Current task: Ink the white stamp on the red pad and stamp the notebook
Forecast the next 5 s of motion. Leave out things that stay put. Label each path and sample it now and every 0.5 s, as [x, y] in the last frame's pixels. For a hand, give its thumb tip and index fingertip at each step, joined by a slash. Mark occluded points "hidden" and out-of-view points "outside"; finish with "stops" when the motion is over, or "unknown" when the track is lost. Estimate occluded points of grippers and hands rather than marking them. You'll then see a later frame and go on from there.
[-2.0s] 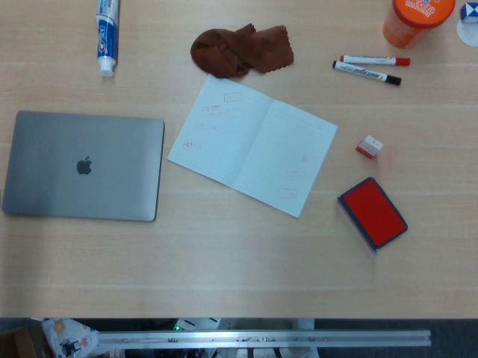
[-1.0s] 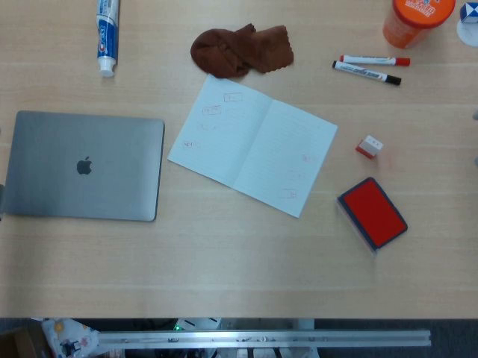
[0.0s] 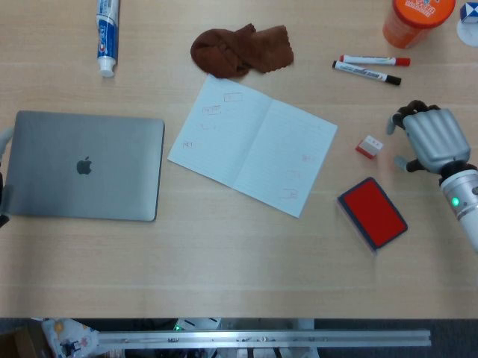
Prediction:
white stamp with red base: [370, 147] [370, 147] [366, 151] [365, 150] [366, 149] [366, 149] [367, 152] [371, 165] [377, 193] [374, 199] [373, 200]
right robot hand: [397, 160]/[389, 132] [385, 163]/[376, 137] [372, 161]/[364, 140] [368, 152]/[364, 138] [370, 152]/[367, 140] [371, 152]/[368, 140] [372, 154]/[369, 144] [378, 168]/[372, 158] [382, 196]/[375, 186] [379, 202]/[372, 193] [378, 203]/[371, 193]
left robot hand: [8, 187]/[11, 130] [10, 188]/[13, 131] [7, 188]/[10, 132] [3, 189]/[6, 133] [2, 189]/[5, 133] [3, 189]/[5, 133] [3, 189]/[6, 133] [7, 190]/[10, 134] [11, 194]/[14, 139] [9, 196]/[12, 141] [8, 198]/[10, 142]

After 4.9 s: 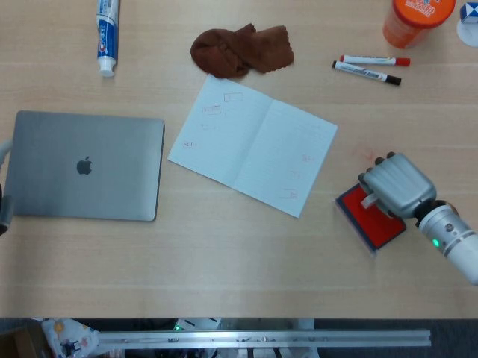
white stamp with red base: [373, 200] [372, 201] [372, 203] [372, 204] [367, 172] [339, 146] [307, 136] [295, 140] [288, 144] [286, 145] [294, 128]
right robot hand: [378, 203]/[371, 193] [377, 204]/[370, 195] [377, 206]/[370, 196] [377, 207]/[370, 197] [375, 174]/[369, 164] [347, 148]/[340, 138] [314, 139]/[307, 128] [301, 142]/[294, 133] [294, 145]/[286, 136] [292, 147]/[285, 138] [300, 129]/[293, 120]
left robot hand: [8, 198]/[10, 142] [7, 198]/[10, 142] [5, 198]/[7, 142] [3, 198]/[4, 143] [7, 199]/[9, 144] [4, 200]/[6, 143] [0, 203]/[0, 146] outside outside outside outside

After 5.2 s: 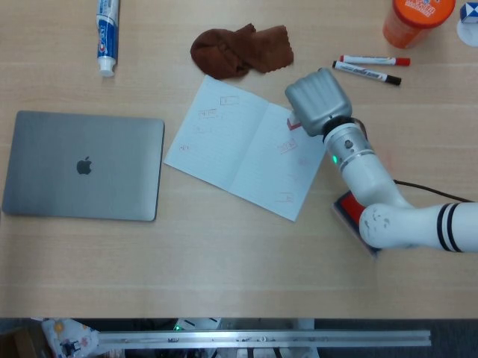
white stamp with red base: [297, 120] [287, 145] [278, 162] [275, 166] [271, 164] [267, 164] [269, 176] [268, 183] [268, 184] [277, 169] [311, 140]
right robot hand: [304, 121]/[297, 111] [294, 145]/[285, 136] [285, 162]/[275, 155] [281, 167]/[272, 160] [278, 166]/[269, 158] [274, 165]/[264, 158] [276, 177]/[266, 170] [275, 184]/[264, 178] [274, 185]/[264, 179] [284, 170]/[274, 163] [319, 142]/[310, 134]

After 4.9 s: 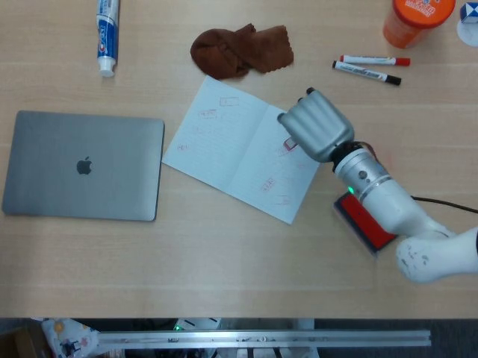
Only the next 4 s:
white stamp with red base: [294, 141] [353, 141] [373, 155] [375, 161] [376, 163] [376, 161] [376, 155] stops
right robot hand: [302, 142]/[293, 134] [360, 143]/[351, 135] [380, 157]/[371, 148] [382, 163]/[372, 154] [384, 167]/[372, 152] [384, 163]/[369, 145] [395, 151]/[377, 125] [421, 126]/[403, 83] outside
left robot hand: outside outside [4, 217]/[6, 163] [3, 218]/[5, 163] [4, 218]/[7, 164] [4, 217]/[5, 163] [3, 214]/[5, 159] [7, 203]/[8, 147] [9, 195]/[6, 139]

